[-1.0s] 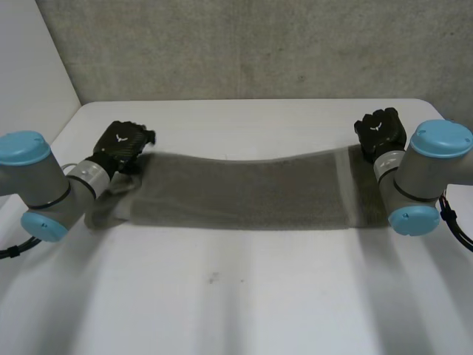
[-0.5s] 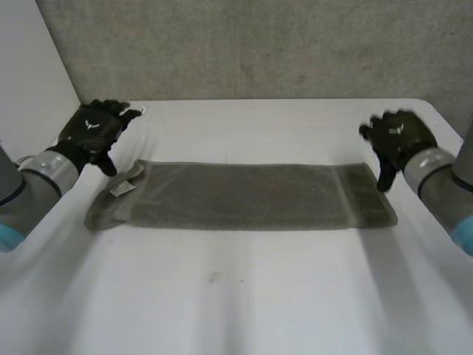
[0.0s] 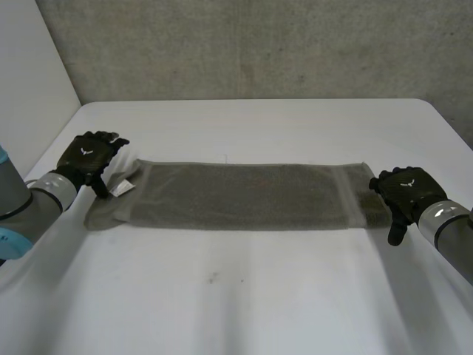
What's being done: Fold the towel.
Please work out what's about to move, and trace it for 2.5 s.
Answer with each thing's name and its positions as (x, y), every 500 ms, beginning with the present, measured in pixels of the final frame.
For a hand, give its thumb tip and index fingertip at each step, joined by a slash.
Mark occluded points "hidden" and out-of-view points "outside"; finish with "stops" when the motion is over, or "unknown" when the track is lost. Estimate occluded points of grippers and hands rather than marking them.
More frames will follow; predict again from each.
gray towel: (241, 196) (241, 196) (239, 195) (331, 208) (275, 209) (266, 210)
left robot hand: (104, 196)/(128, 142) (98, 182)/(118, 125) (103, 186)/(126, 122) (104, 180)/(122, 108) (110, 177)/(127, 101) (181, 198)/(203, 128)
right robot hand: (393, 243)/(372, 185) (391, 238)/(371, 185) (391, 219)/(375, 189) outside (225, 197)/(208, 174) (307, 238)/(290, 201)

